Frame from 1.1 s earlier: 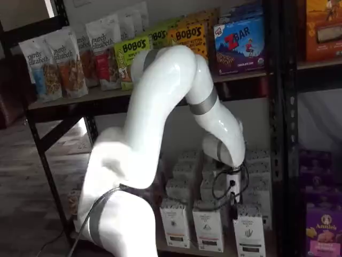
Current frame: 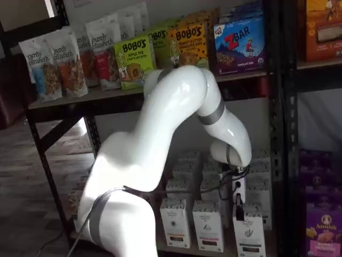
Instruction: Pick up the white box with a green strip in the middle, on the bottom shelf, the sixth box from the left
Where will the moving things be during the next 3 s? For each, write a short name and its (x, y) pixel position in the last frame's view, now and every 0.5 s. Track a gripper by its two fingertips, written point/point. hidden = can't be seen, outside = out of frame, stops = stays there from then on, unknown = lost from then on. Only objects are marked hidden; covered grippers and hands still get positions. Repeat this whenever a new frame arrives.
gripper: (240, 217)/(241, 200) (242, 220)/(243, 203) (243, 224)/(244, 207) (244, 226)/(244, 211) (244, 226)/(245, 213) (244, 225)/(244, 215) (241, 225)/(242, 215)

